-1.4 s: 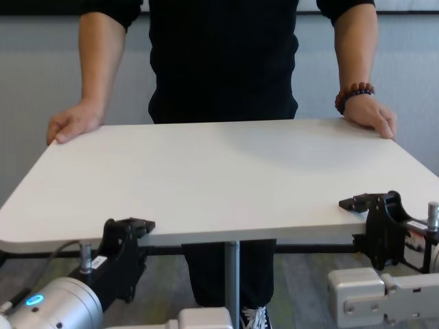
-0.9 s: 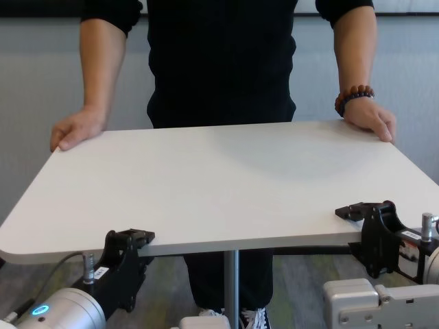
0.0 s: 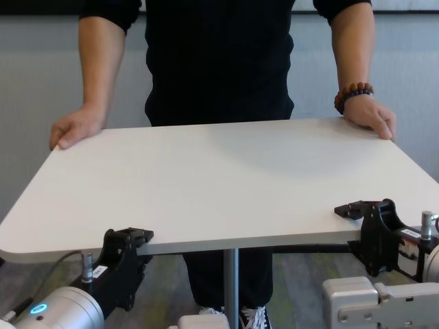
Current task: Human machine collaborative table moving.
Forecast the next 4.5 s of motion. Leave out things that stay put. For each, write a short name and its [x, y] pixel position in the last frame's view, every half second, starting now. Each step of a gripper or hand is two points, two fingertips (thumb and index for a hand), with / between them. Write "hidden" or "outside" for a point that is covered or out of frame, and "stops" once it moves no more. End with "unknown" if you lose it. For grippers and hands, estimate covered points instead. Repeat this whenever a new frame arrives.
white tabletop: [223, 184] [223, 184] [223, 183] [225, 182] [228, 180] [230, 179] [226, 182] [221, 184] [218, 181] [213, 177]
left gripper: [152, 234]/[150, 257] [150, 232]/[147, 267] [148, 229]/[145, 276] [121, 230]/[128, 290] [78, 235]/[100, 305] [36, 227]/[79, 305] [14, 224]/[68, 307] [0, 205]/[38, 287] [0, 217]/[37, 300] [0, 217]/[41, 300]
right gripper: [335, 210]/[340, 236] [335, 204]/[339, 241] [335, 197]/[337, 246] [338, 191]/[333, 252] [343, 187]/[327, 258] [364, 172]/[329, 254] [403, 154]/[347, 245] [421, 132]/[351, 226] [424, 140]/[353, 234] [423, 139]/[352, 232]
hand on the left: [61, 145]/[51, 149] [62, 144]/[52, 149] [62, 143]/[53, 148] [65, 144]/[55, 148] [70, 144]/[59, 149] [71, 147]/[57, 152] [64, 153]/[42, 160] [62, 170]/[36, 176] [58, 194]/[39, 200] [59, 203]/[41, 209]
hand on the right: [387, 136]/[394, 140] [387, 138]/[394, 141] [387, 139]/[394, 142] [389, 141]/[396, 143] [392, 143]/[398, 145] [392, 145]/[398, 146] [382, 145]/[390, 147] [371, 138]/[385, 140] [354, 117]/[373, 119] [348, 111]/[368, 114]

